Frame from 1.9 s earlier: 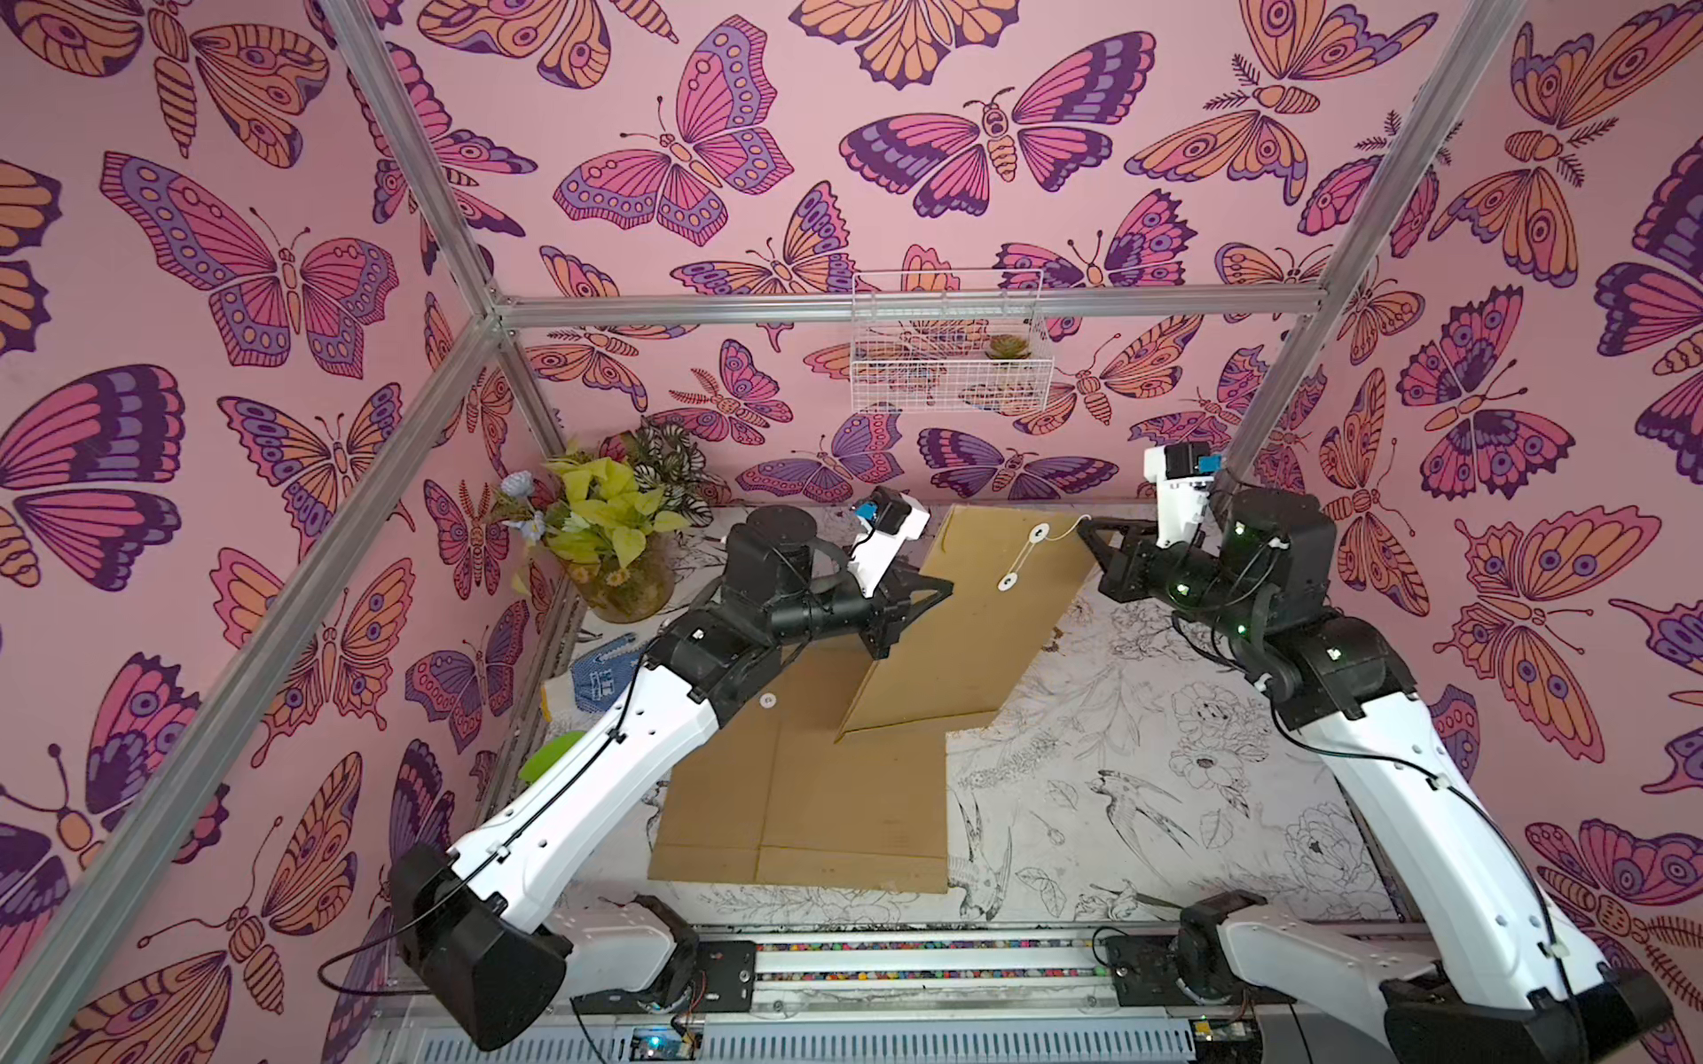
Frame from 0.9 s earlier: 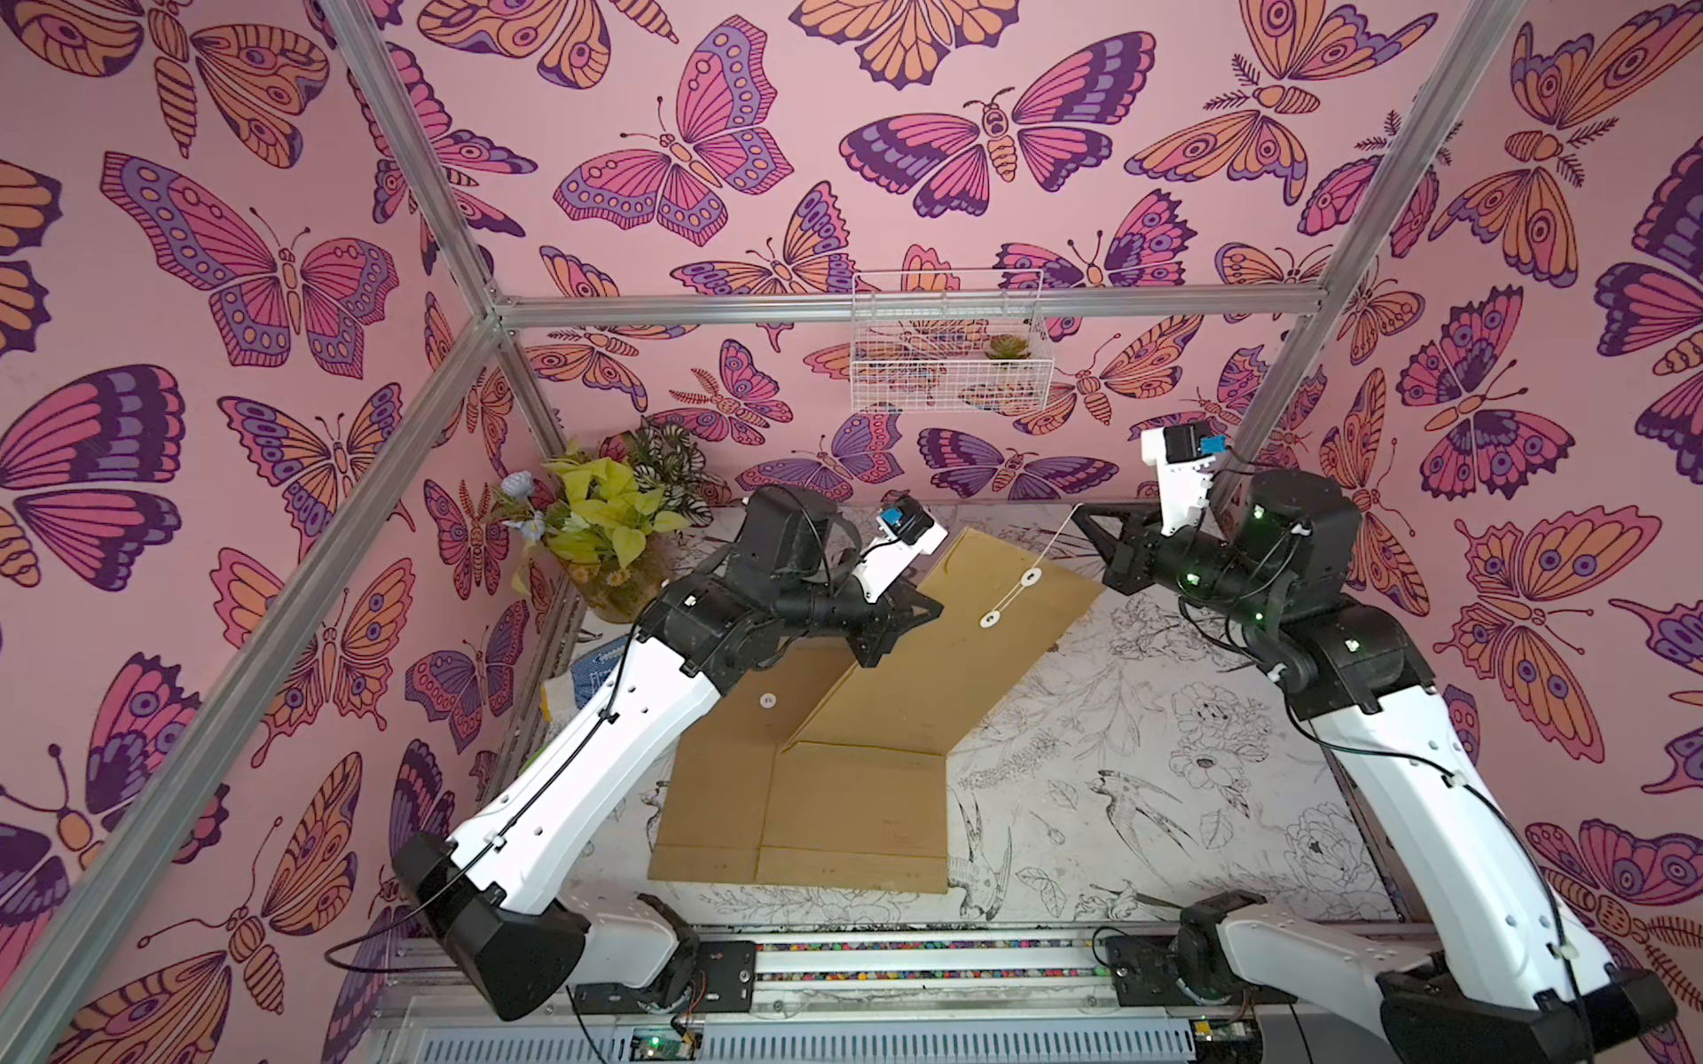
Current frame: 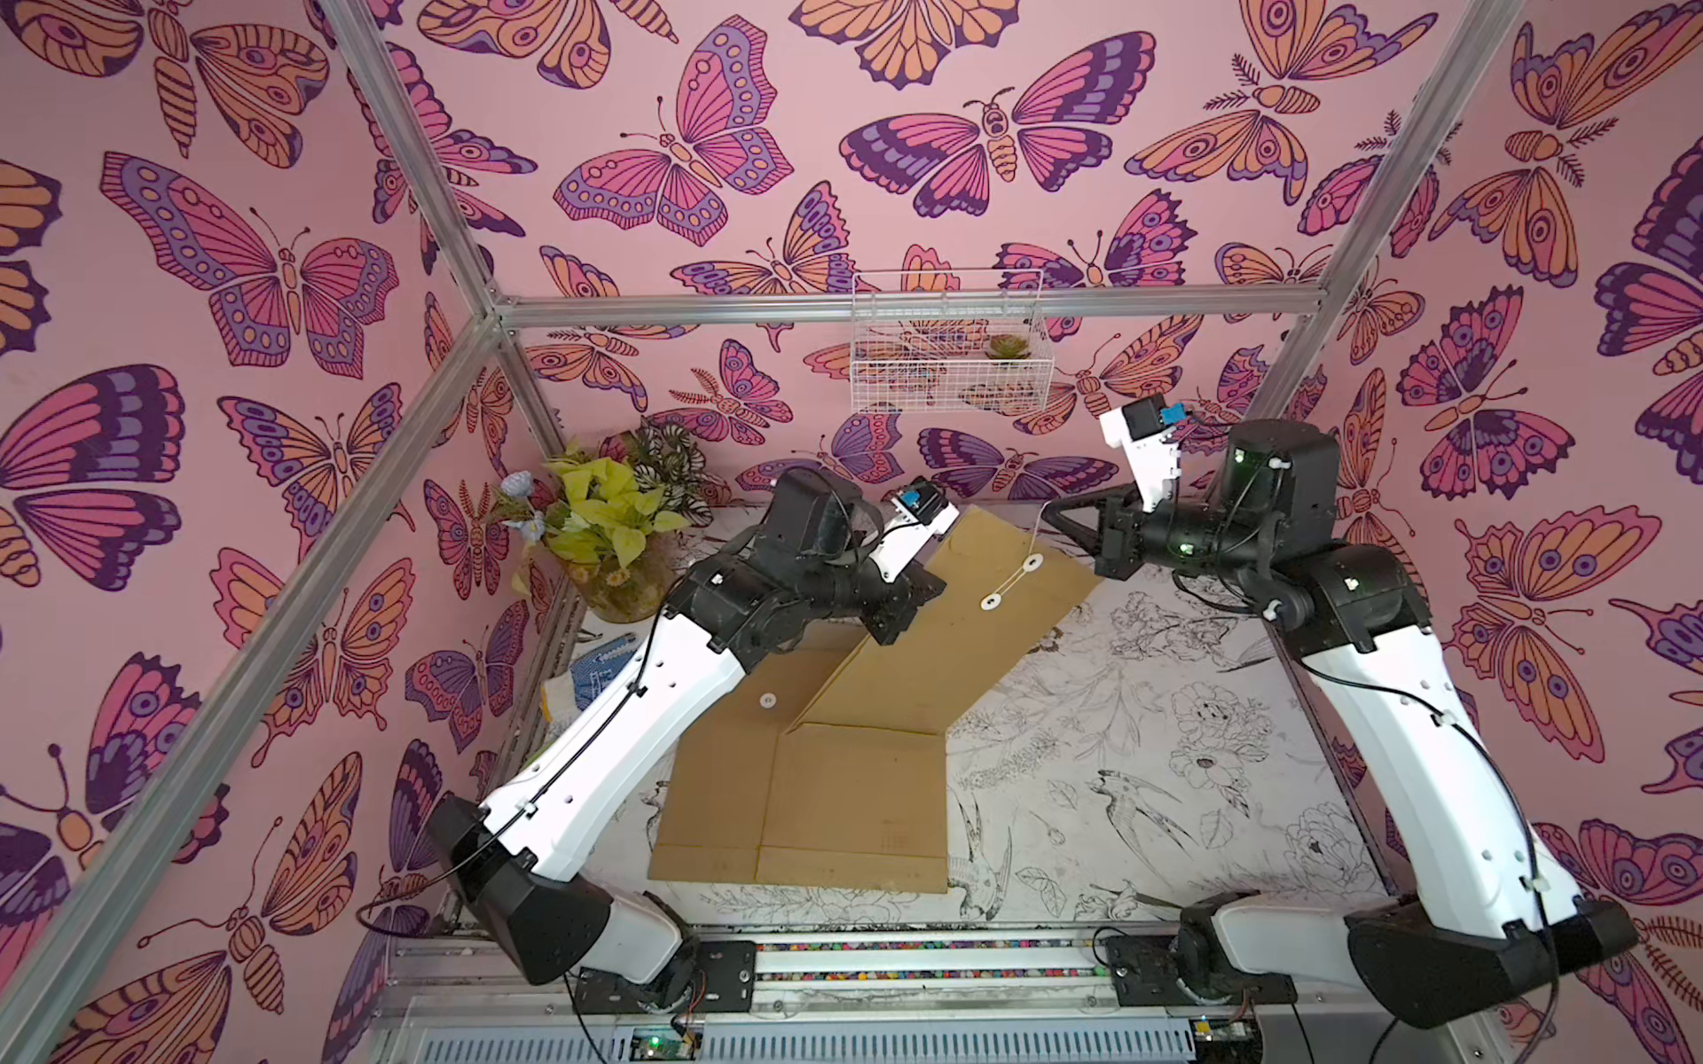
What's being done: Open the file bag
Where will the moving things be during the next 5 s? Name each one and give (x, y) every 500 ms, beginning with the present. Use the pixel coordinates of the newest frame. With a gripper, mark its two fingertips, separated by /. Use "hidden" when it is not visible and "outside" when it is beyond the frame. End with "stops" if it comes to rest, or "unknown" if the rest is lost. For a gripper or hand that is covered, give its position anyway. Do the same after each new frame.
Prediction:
brown kraft file bag: (950, 622) (954, 605) (975, 596) (998, 573) (1022, 540) (1011, 532) (1007, 533) (1001, 534) (989, 535) (983, 551) (962, 577)
robot's left gripper: (942, 586)/(943, 587) (950, 563)/(950, 564) (965, 556)/(966, 556) (965, 533)/(966, 534) (970, 508)/(970, 509) (960, 506)/(960, 506) (952, 505)/(952, 505) (945, 509)/(946, 509) (936, 509)/(936, 510) (930, 522)/(930, 522) (926, 543)/(927, 543)
robot's right gripper: (1044, 510)/(1044, 509) (1019, 506)/(1020, 506) (1013, 503)/(1014, 503) (1006, 508)/(1006, 508) (996, 524)/(996, 523) (1002, 533)/(1003, 533) (1012, 534)/(1013, 534) (1019, 534)/(1020, 534) (1028, 534)/(1029, 534) (1062, 530)/(1063, 530) (1078, 527)/(1079, 527)

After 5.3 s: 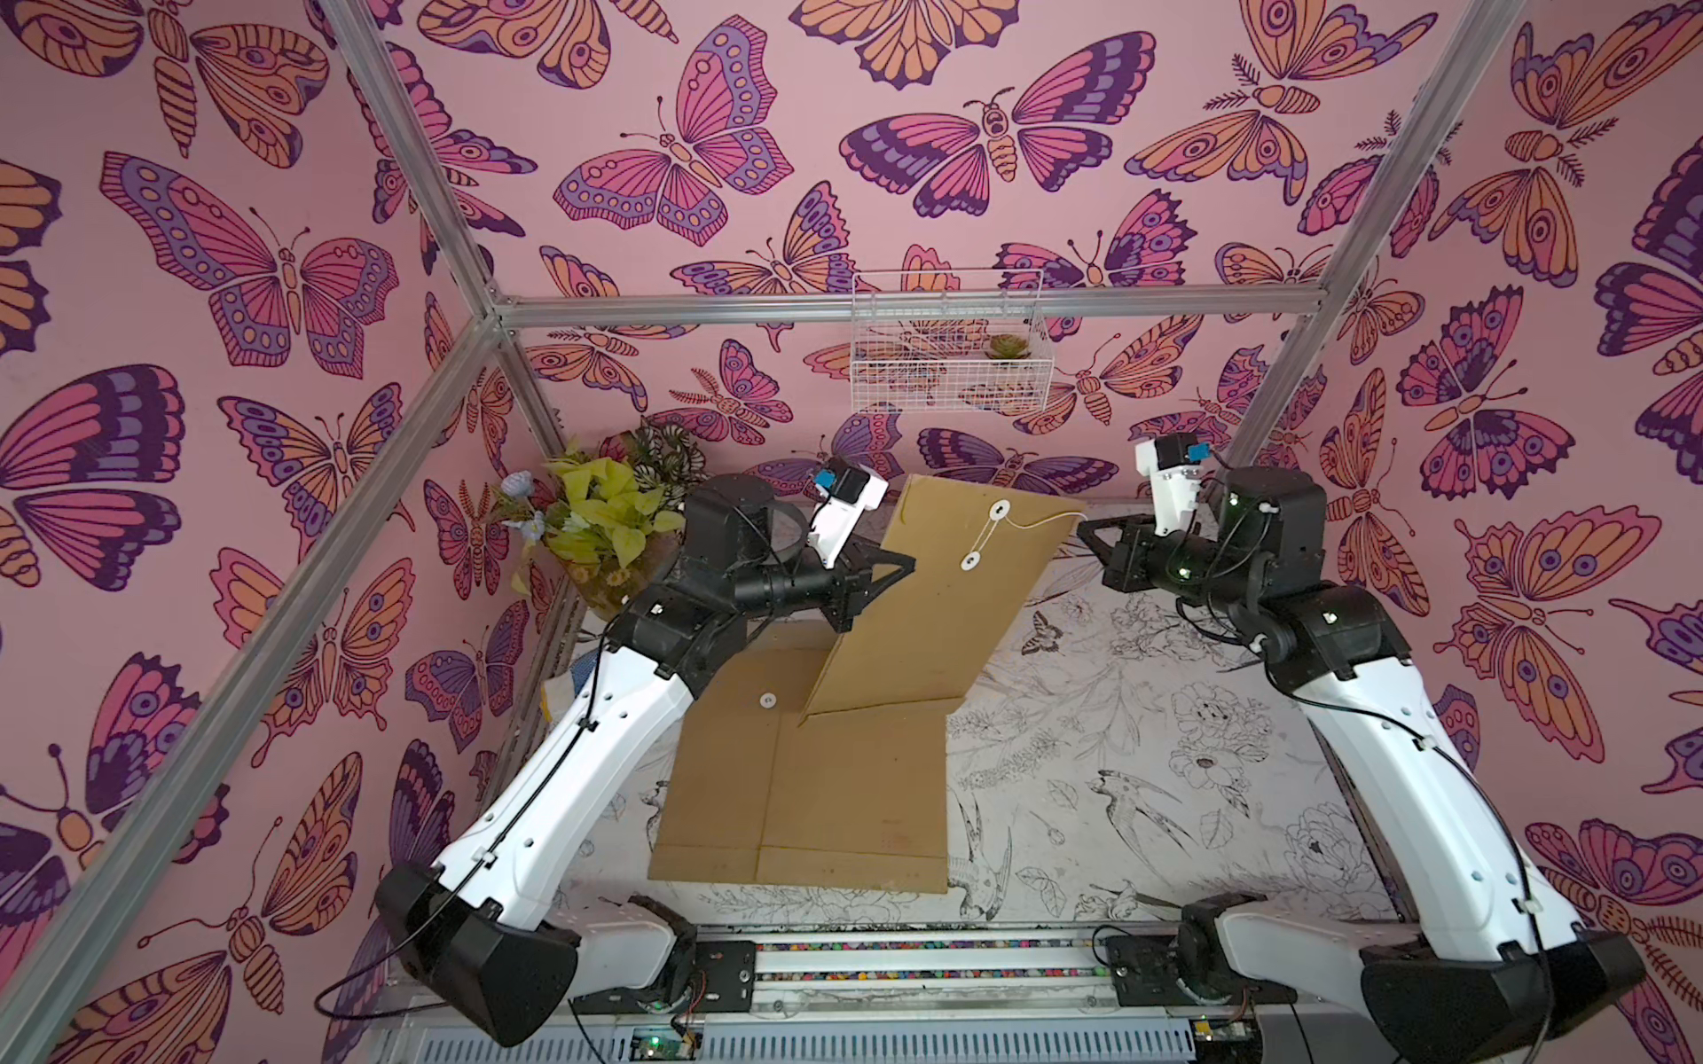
brown kraft file bag: (939, 596) (917, 631) (912, 645) (913, 642) (920, 631) (959, 576) (986, 521) (955, 480) (938, 453) stops
robot's left gripper: (913, 563)/(913, 563) (907, 603)/(908, 604) (918, 616)/(918, 616) (925, 619)/(925, 620) (928, 603)/(928, 604) (942, 556)/(943, 557) (952, 490)/(953, 491) (926, 459)/(927, 459) (902, 437)/(903, 437) stops
robot's right gripper: (1080, 528)/(1081, 528) (1086, 521)/(1087, 521) (1091, 512)/(1092, 512) (1075, 508)/(1076, 507) (1063, 505)/(1063, 505) (1062, 490)/(1062, 490) (1038, 491)/(1038, 491) (991, 531)/(992, 531) (964, 548)/(965, 548) (930, 576)/(930, 576) (936, 589)/(937, 589)

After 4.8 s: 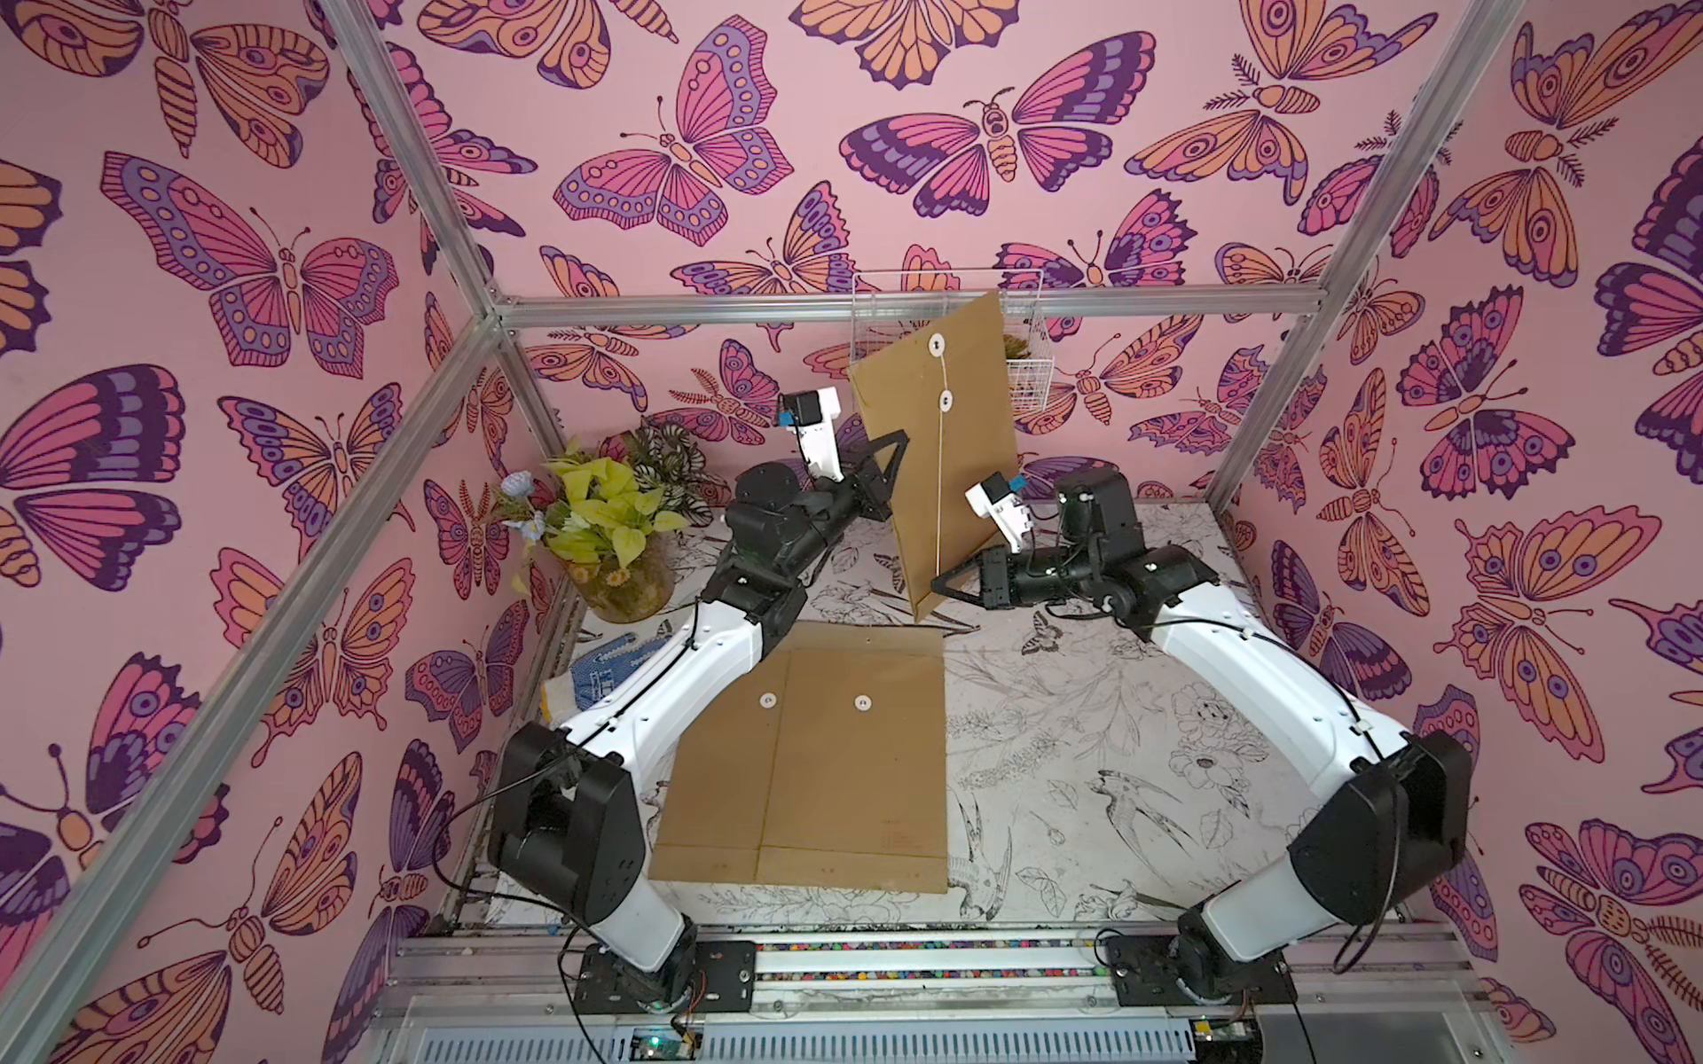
brown kraft file bag: (942, 450) (939, 452) (962, 470) (968, 491) (971, 513) (951, 545) (939, 577) (937, 601) (939, 614) (971, 622) (1001, 601)
robot's left gripper: (904, 434)/(905, 434) (900, 434)/(901, 435) (915, 447)/(915, 447) (920, 463)/(921, 463) (922, 478)/(923, 478) (909, 515)/(909, 516) (897, 551)/(897, 552) (898, 570)/(899, 570) (904, 579)/(904, 579) (929, 589)/(929, 589) (953, 570)/(953, 571)
robot's right gripper: (933, 586)/(933, 586) (960, 589)/(961, 589) (1018, 561)/(1019, 561) (1066, 560)/(1067, 561) (1091, 554)/(1092, 554) (1163, 536)/(1164, 537) (1221, 532)/(1223, 532) (1222, 491)/(1224, 492) (1211, 398)/(1212, 398) (1121, 350)/(1122, 350) (1107, 417)/(1117, 420)

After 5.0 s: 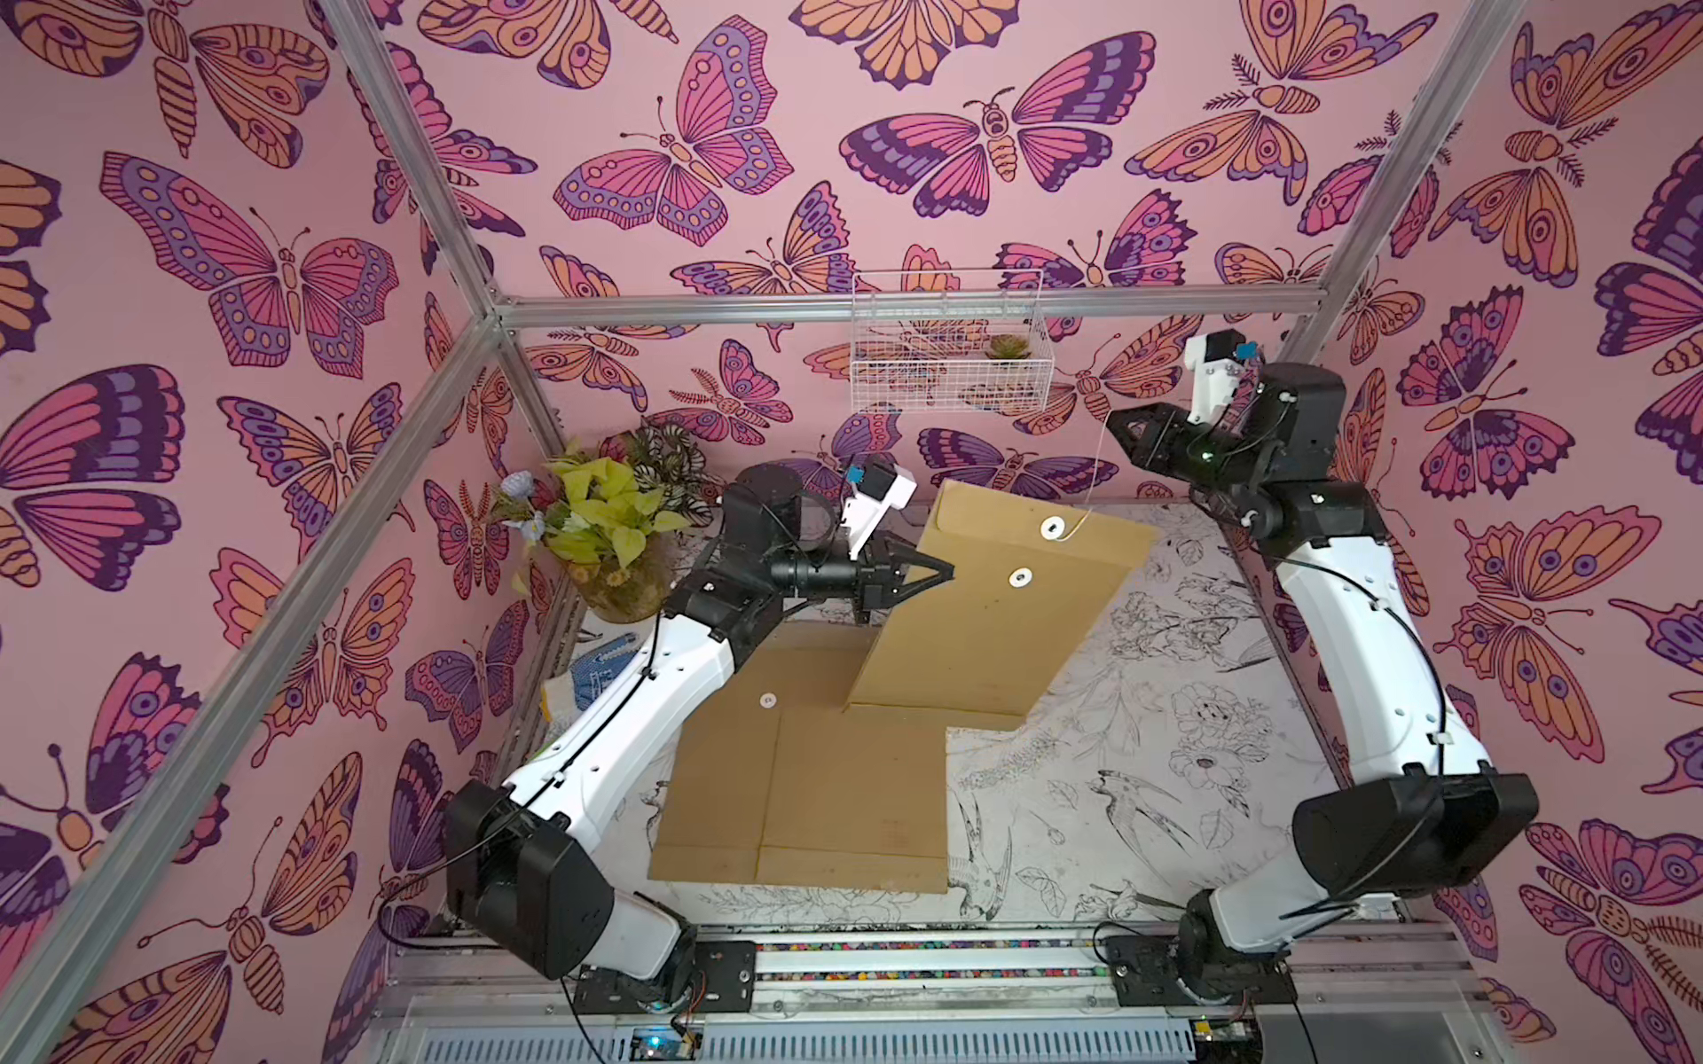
brown kraft file bag: (1001, 601) (1001, 548) (939, 489) (945, 481) (948, 486) (951, 491) (954, 496) (956, 497) (961, 497) (964, 492) (978, 484)
robot's left gripper: (953, 570)/(953, 571) (932, 518)/(933, 518) (879, 464)/(879, 465) (881, 451)/(881, 451) (881, 453)/(881, 454) (883, 459)/(883, 460) (884, 466)/(884, 466) (884, 467)/(884, 467) (886, 468)/(886, 468) (888, 469)/(888, 470) (876, 458)/(885, 475)
robot's right gripper: (1107, 417)/(1117, 420) (1096, 464)/(1124, 481) (1123, 466)/(1150, 485) (1092, 426)/(1107, 411) (1056, 427)/(1065, 413) (1073, 394)/(1081, 374) (1076, 390)/(1075, 360) (1064, 395)/(1056, 375) (1069, 389)/(1061, 369) (1066, 383)/(1063, 376) (1066, 396)/(1066, 395)

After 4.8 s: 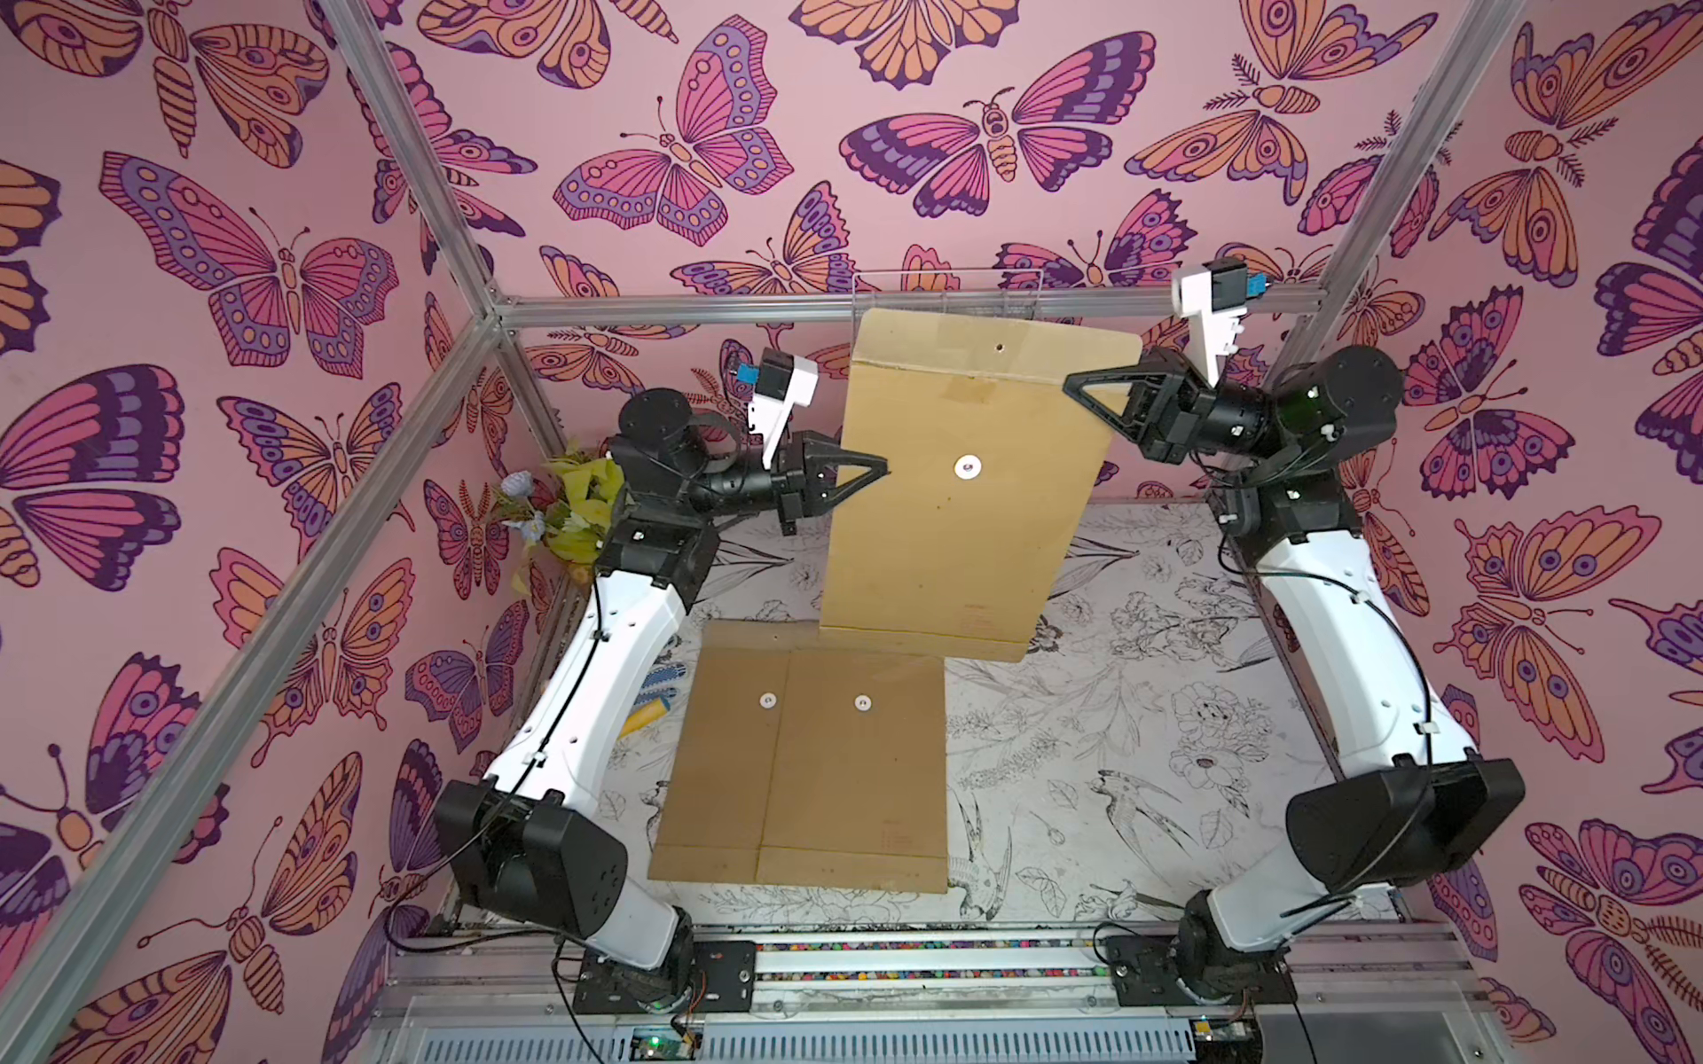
brown kraft file bag: (966, 484) (995, 484) (1027, 532) (1032, 581) (1028, 618) (1008, 637) (993, 668) (986, 743) (990, 734) (1008, 673) (1003, 606)
robot's left gripper: (887, 464)/(887, 465) (835, 476)/(870, 499) (822, 582)/(867, 592) (841, 637)/(867, 639) (854, 653)/(870, 653) (861, 662)/(868, 662) (857, 677)/(862, 677) (857, 678)/(858, 678) (857, 673)/(857, 673) (845, 662)/(853, 661) (769, 710)/(831, 694)
robot's right gripper: (1066, 383)/(1066, 382) (1074, 411)/(1074, 410) (1073, 464)/(1074, 464) (1088, 497)/(1089, 497) (1075, 546)/(1076, 546) (1064, 555)/(1065, 555) (1019, 600)/(1019, 599) (1043, 625)/(1044, 625) (1057, 614)/(1058, 615) (1080, 566)/(1081, 566) (1053, 520)/(1054, 520)

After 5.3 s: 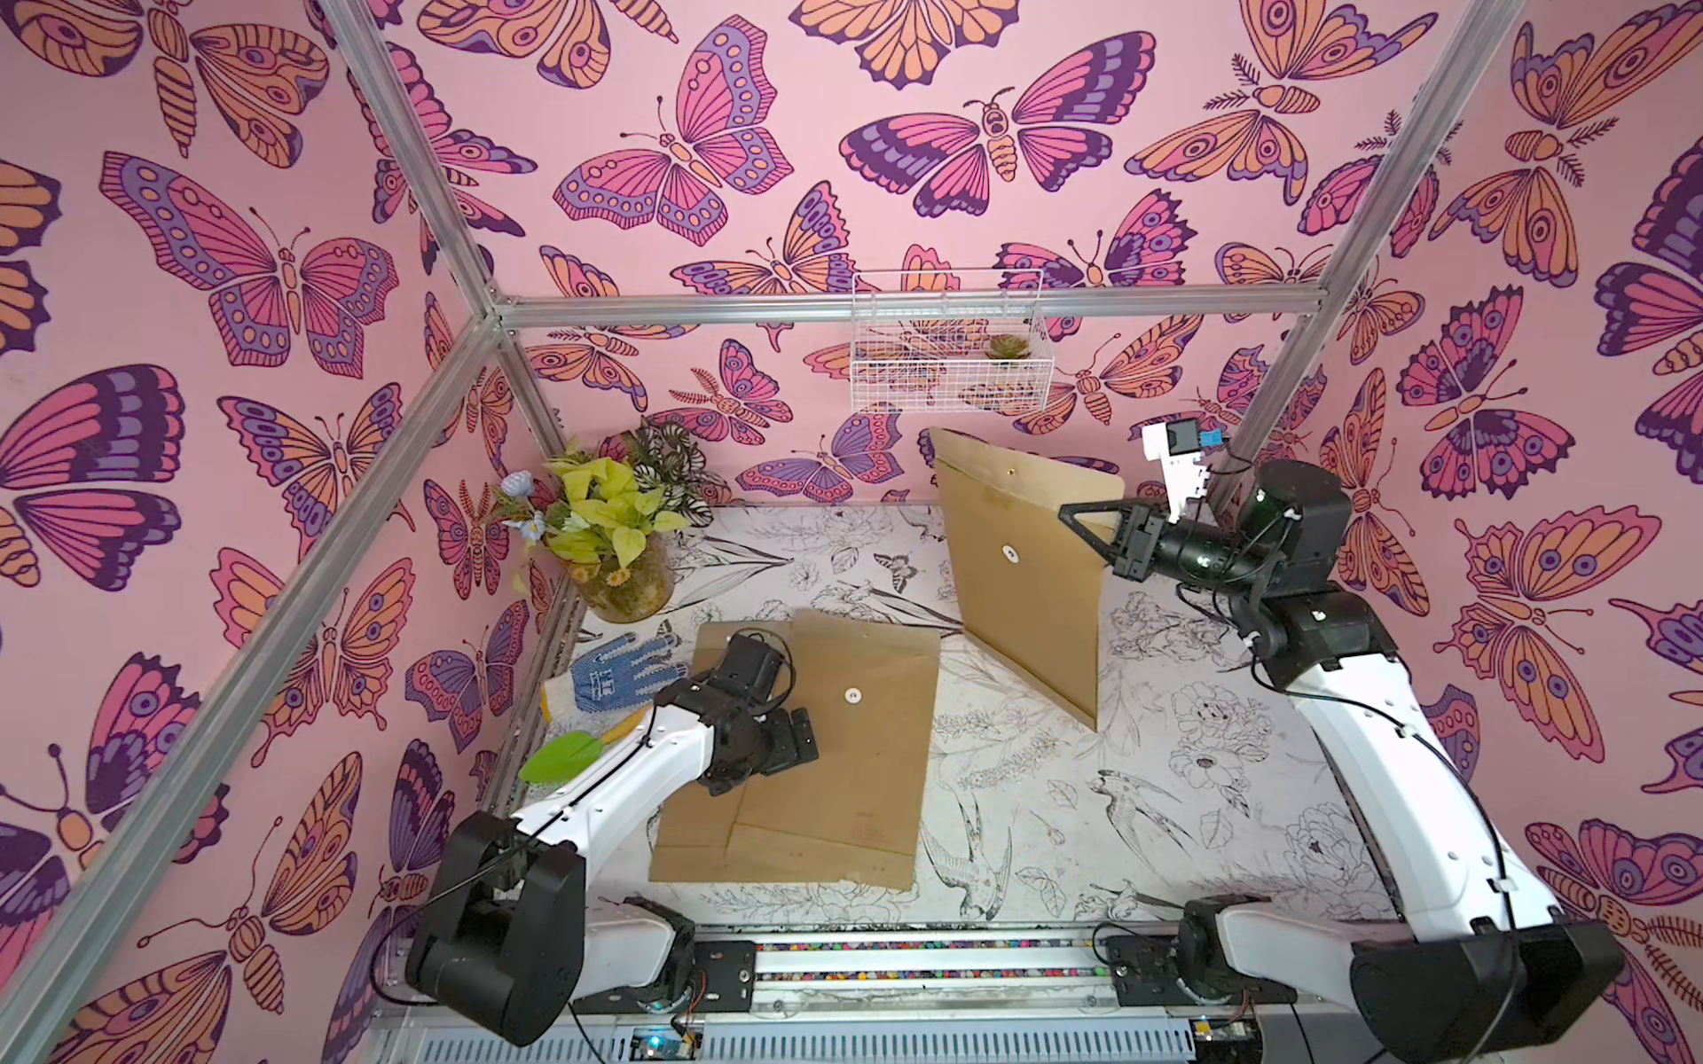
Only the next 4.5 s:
brown kraft file bag: (1030, 575) (1019, 585) (1025, 585) (1007, 612) (980, 684) (999, 740) (998, 760) (968, 729) stops
robot's left gripper: (743, 775)/(808, 751) (738, 813)/(803, 786) (765, 806)/(811, 785) (821, 682)/(843, 676) (854, 655)/(855, 654) stops
robot's right gripper: (1062, 511)/(1063, 511) (1064, 512)/(1064, 511) (1065, 513)/(1065, 513) (1070, 531)/(1070, 530) (1050, 640)/(1049, 639) (1041, 661)/(1042, 661) (1025, 641)/(1025, 642) (1002, 610)/(1003, 611) (995, 617)/(996, 618) (991, 625)/(995, 628)

